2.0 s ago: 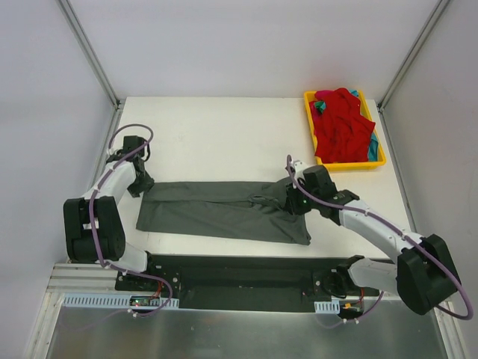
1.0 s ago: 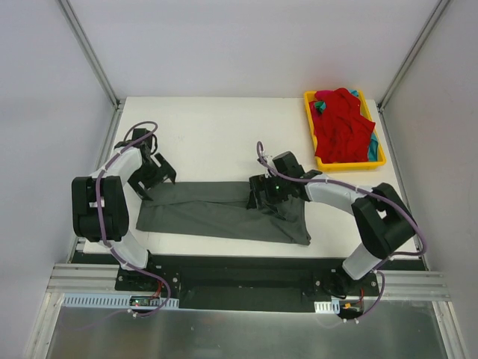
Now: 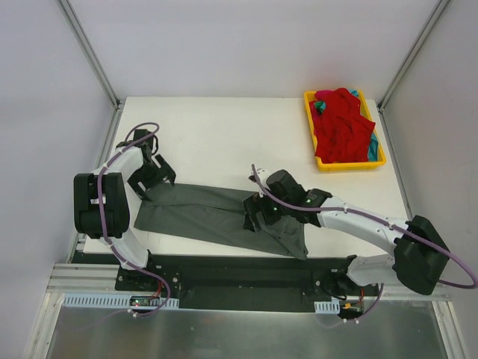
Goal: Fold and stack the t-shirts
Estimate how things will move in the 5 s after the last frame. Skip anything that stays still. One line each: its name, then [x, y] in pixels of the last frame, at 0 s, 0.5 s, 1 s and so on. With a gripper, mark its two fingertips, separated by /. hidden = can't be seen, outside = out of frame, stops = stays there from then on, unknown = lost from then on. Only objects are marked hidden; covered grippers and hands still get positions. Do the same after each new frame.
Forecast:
robot's right gripper: [244, 227]/[261, 215] [235, 228]/[253, 216] [244, 231]/[259, 220] [254, 223]/[254, 223] [248, 224]/[254, 220] [249, 220]/[256, 216] [252, 217]/[252, 216] [250, 220]/[251, 219] [235, 226]/[255, 217] [249, 227]/[269, 216] [261, 232]/[280, 221]

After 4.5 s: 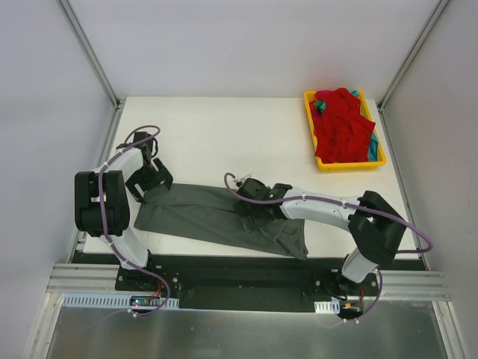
dark grey t-shirt: [226, 218] [226, 218] [226, 218] [226, 218] [226, 218] [226, 218] [226, 218] [229, 205] [231, 203] [231, 205] [231, 197]
robot's left gripper: [147, 202]/[168, 189] [147, 202]/[167, 189] [146, 202]/[167, 189] [147, 203]/[168, 190] [146, 202]/[167, 189] [142, 198]/[163, 184] [162, 195]/[184, 184] [163, 216]/[185, 204] [164, 227]/[189, 214] [163, 227]/[188, 215] [179, 236]/[202, 225]
robot's right gripper: [249, 227]/[269, 217] [261, 232]/[280, 221] [259, 231]/[277, 220] [276, 227]/[279, 225] [284, 230]/[287, 229] [268, 219]/[291, 213] [266, 203]/[289, 207] [263, 166]/[283, 172] [253, 133]/[272, 137] [246, 183]/[269, 182] [252, 180]/[273, 183]

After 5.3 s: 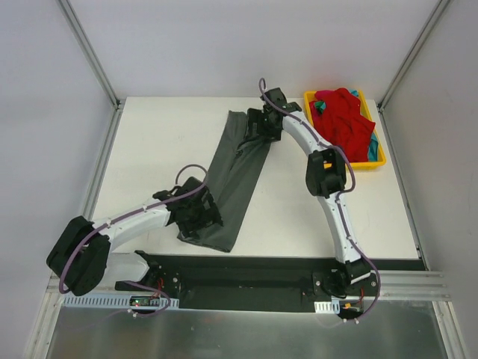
dark grey t-shirt: [231, 182] [229, 182] [230, 183] [231, 183] [233, 183] [236, 182] [238, 178] [239, 174] stops
robot's left gripper: [201, 236]/[223, 225] [202, 224]/[225, 215] [175, 236]/[196, 227] [181, 247]/[195, 240] [193, 244]/[193, 244] [191, 234]/[191, 234] [201, 193]/[201, 193] [211, 162]/[211, 162] [204, 160]/[226, 153] [180, 186]/[204, 176] [173, 206]/[196, 195]
robot's right gripper: [246, 137]/[265, 141] [252, 137]/[272, 134] [230, 244]/[241, 223] [229, 258]/[236, 242] [233, 250]/[233, 250] [231, 258]/[231, 258] [245, 210]/[245, 210] [253, 180]/[253, 180] [252, 175]/[268, 165] [234, 183]/[252, 173] [225, 177]/[244, 168]

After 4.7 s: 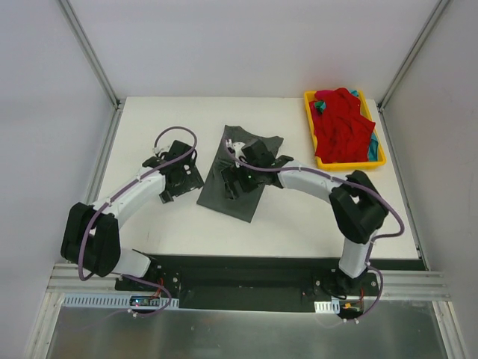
dark grey t-shirt: [239, 174] [239, 174] [239, 174] [239, 174] [239, 177] [227, 200] [215, 223] [216, 224] [224, 221] stops
robot's left gripper: [175, 198]/[198, 187] [173, 206]/[196, 195] [185, 206]/[203, 197] [200, 202]/[200, 202] [200, 202]/[200, 202] [183, 209]/[183, 209] [164, 206]/[164, 206] [190, 188]/[190, 188] [213, 181]/[213, 181] [216, 185]/[222, 184] [200, 173]/[226, 166]
robot's right gripper: [226, 196]/[243, 186] [233, 154]/[254, 149] [239, 188]/[257, 176] [238, 229]/[250, 211] [242, 226]/[248, 216] [234, 237]/[234, 237] [209, 254]/[209, 254] [237, 236]/[237, 236] [260, 225]/[260, 225] [266, 227]/[268, 227] [250, 222]/[270, 219]

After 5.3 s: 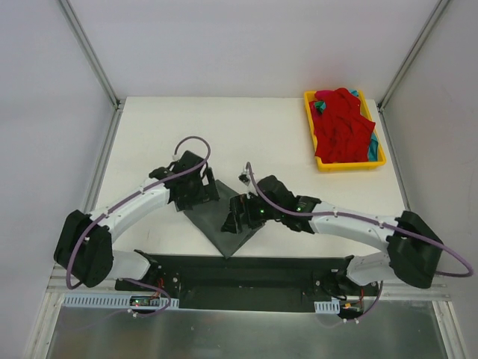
dark grey t-shirt: [224, 218] [228, 215] [241, 207] [241, 206] [241, 206] [245, 204] [209, 178] [173, 152] [153, 138] stops
robot's left gripper: [194, 206]/[218, 198] [196, 218]/[215, 205] [198, 237]/[218, 225] [189, 213]/[212, 203] [202, 214]/[215, 210] [217, 203]/[217, 203] [185, 172]/[185, 172] [144, 140]/[144, 140] [129, 136]/[129, 136] [126, 135]/[127, 134] [105, 128]/[127, 118]
robot's right gripper: [222, 229]/[239, 222] [228, 223]/[246, 220] [241, 204]/[260, 198] [259, 193]/[281, 189] [284, 201]/[306, 203] [291, 204]/[315, 205] [305, 199]/[331, 201] [319, 196]/[346, 200] stops

